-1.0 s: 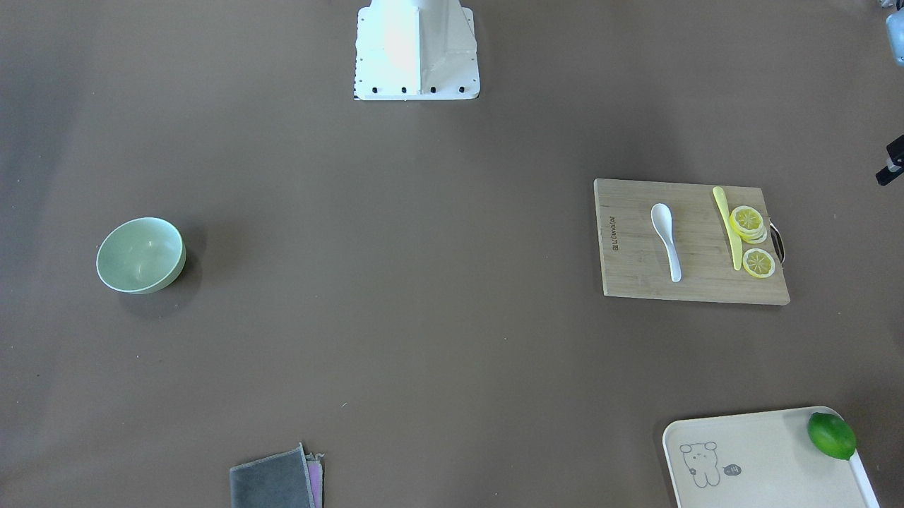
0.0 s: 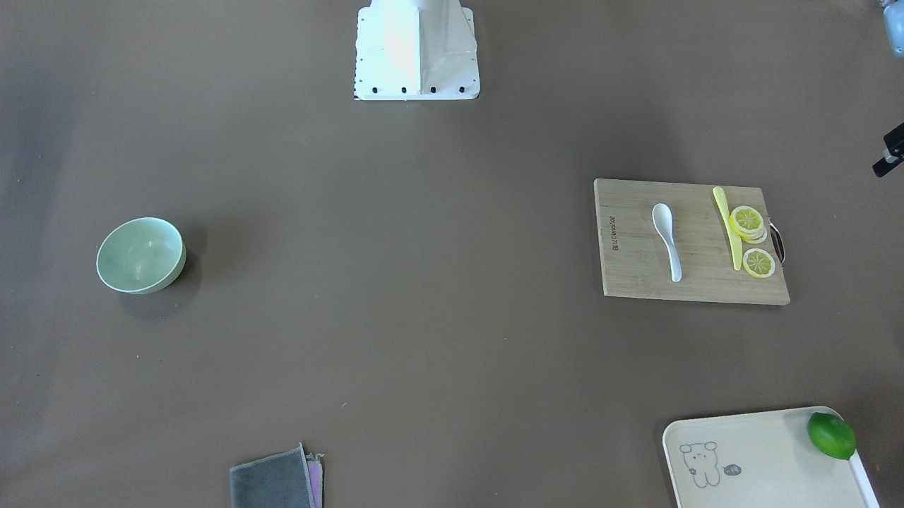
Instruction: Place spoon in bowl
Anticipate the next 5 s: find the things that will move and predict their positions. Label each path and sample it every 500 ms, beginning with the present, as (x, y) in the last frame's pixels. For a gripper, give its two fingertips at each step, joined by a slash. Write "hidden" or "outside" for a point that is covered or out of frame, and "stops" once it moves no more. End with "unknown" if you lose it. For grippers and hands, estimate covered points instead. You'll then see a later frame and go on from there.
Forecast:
light green bowl: (141, 255) (141, 255) (141, 255) (141, 255) (146, 256) (172, 256) (237, 243) (336, 218) (394, 201) (411, 196) (414, 200)
white spoon: (667, 237) (667, 237) (667, 237) (667, 237) (667, 237) (667, 237) (667, 237) (667, 237) (664, 237) (615, 228) (528, 211)
robot's left gripper: outside/(878, 175) outside/(876, 189) (889, 213)/(835, 205) (798, 235)/(744, 227) (776, 242)/(723, 235) (754, 246)/(703, 241) (716, 246)/(672, 244) (698, 251)/(663, 250) (682, 253)/(653, 252) (645, 254)/(641, 254) (535, 228)/(532, 228)
robot's right gripper: outside outside outside (82, 257)/(27, 267) (115, 263)/(70, 271) (118, 264)/(110, 266) (220, 253)/(218, 254) (317, 221)/(315, 221) (369, 201)/(367, 202) (383, 197)/(381, 197) (366, 206)/(332, 208)

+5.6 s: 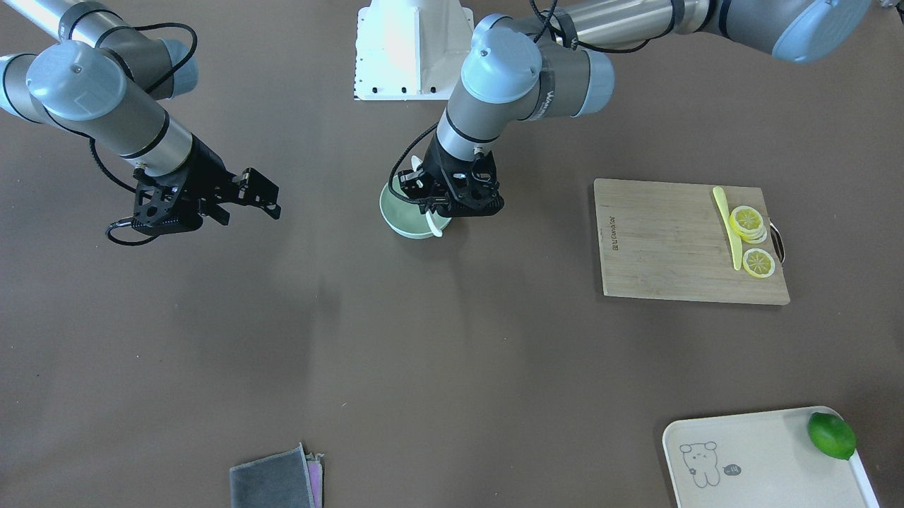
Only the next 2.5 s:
white spoon: (425, 192) (423, 203) (422, 214) stops
robot's left gripper: (427, 210)/(422, 210) (506, 226)/(463, 224) (701, 231)/(647, 220) outside/(865, 198) outside outside
robot's right gripper: (276, 214)/(228, 220) (240, 224)/(192, 229) (101, 244)/(44, 249) outside outside outside

